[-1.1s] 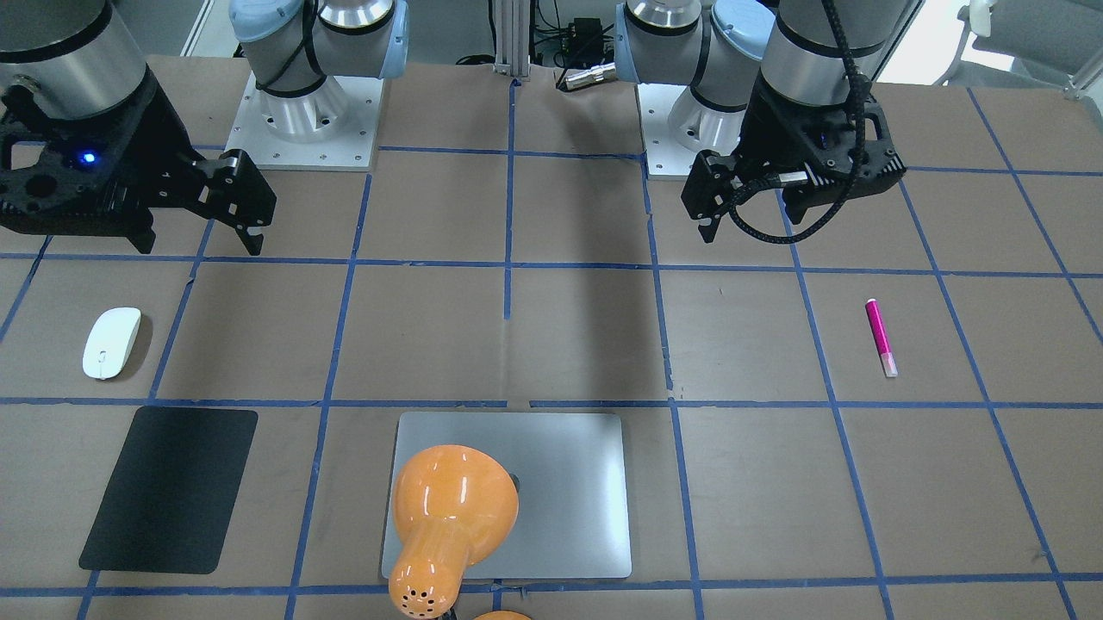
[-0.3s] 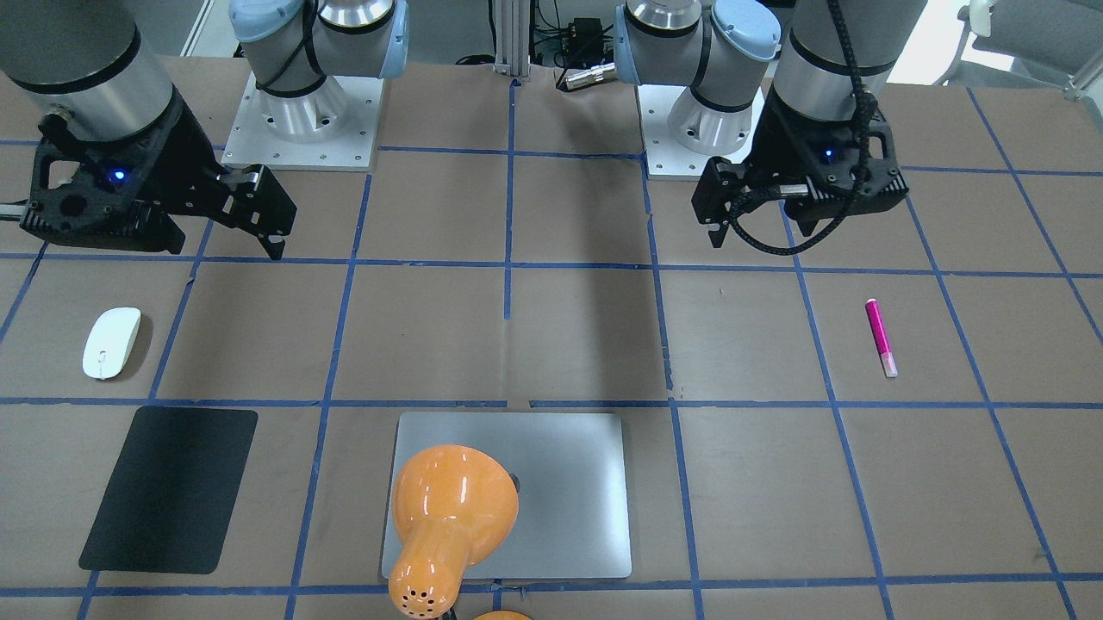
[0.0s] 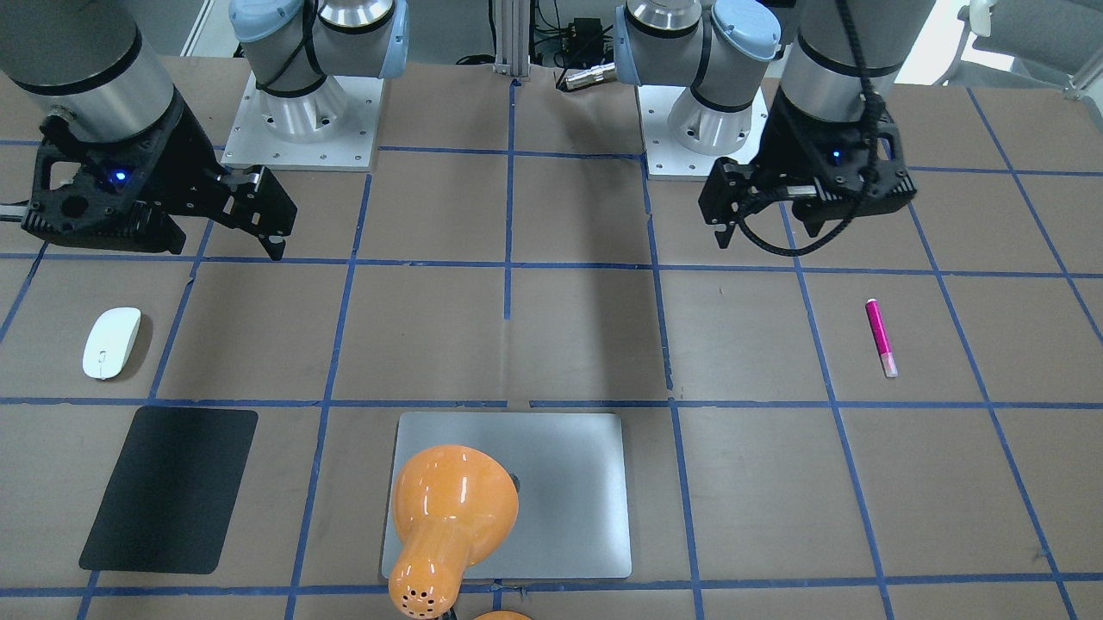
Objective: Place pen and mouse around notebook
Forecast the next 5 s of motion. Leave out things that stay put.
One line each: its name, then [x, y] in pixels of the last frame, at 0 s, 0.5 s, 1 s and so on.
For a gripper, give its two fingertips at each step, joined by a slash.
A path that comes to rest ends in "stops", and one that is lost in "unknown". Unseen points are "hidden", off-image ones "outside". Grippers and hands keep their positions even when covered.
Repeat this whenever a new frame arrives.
white computer mouse: [112, 343] [112, 343] [112, 343] [111, 343] [111, 344] [107, 346] [102, 347] [116, 376] [143, 422] [171, 469] [173, 472]
pink pen: [881, 338] [881, 338] [881, 338] [881, 338] [881, 338] [878, 338] [874, 338] [803, 341] [687, 346] [571, 351] [530, 339]
robot's left gripper: [851, 242]/[772, 251] [973, 274]/[900, 277] [970, 348]/[904, 344] [924, 360]/[868, 350] [904, 356]/[869, 350] [892, 354]/[882, 352] [897, 353]/[887, 353] [835, 354]/[826, 359] [722, 344]/[716, 352] [601, 351]/[599, 361] [514, 334]/[512, 344]
robot's right gripper: [278, 253]/[187, 247] [252, 266]/[164, 262] [138, 317]/[62, 317] [138, 335]/[72, 339] [138, 332]/[74, 336] [144, 332]/[82, 336] [139, 336]/[95, 339] [116, 361]/[71, 362] [179, 448]/[132, 447] [203, 463]/[156, 461] [184, 455]/[108, 453]

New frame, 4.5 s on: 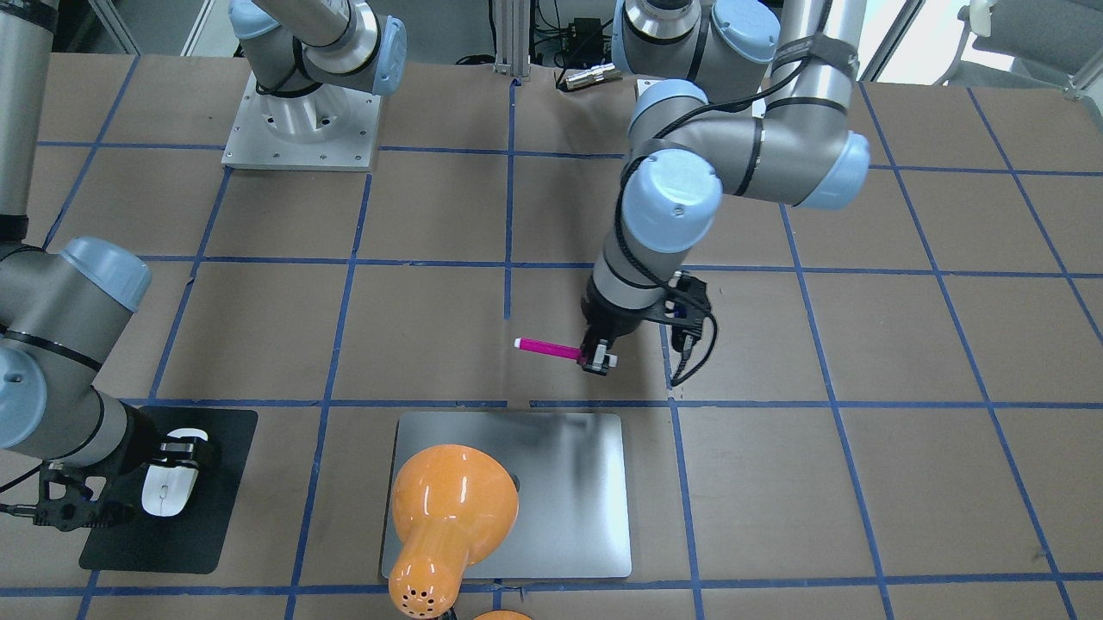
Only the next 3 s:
pink pen: [564, 351] [528, 338] [497, 328] stops
robot's left gripper: [593, 351]/[590, 361] [513, 333]/[511, 342] [516, 327]/[515, 336] [545, 319]/[533, 351] [633, 280]/[579, 316] [742, 257]/[665, 274] [773, 249]/[689, 261]
robot's right gripper: [204, 463]/[155, 461] [182, 451]/[105, 450] [232, 315]/[142, 312] [324, 232]/[235, 233] [310, 240]/[221, 238] [299, 250]/[208, 246] [298, 253]/[207, 249]

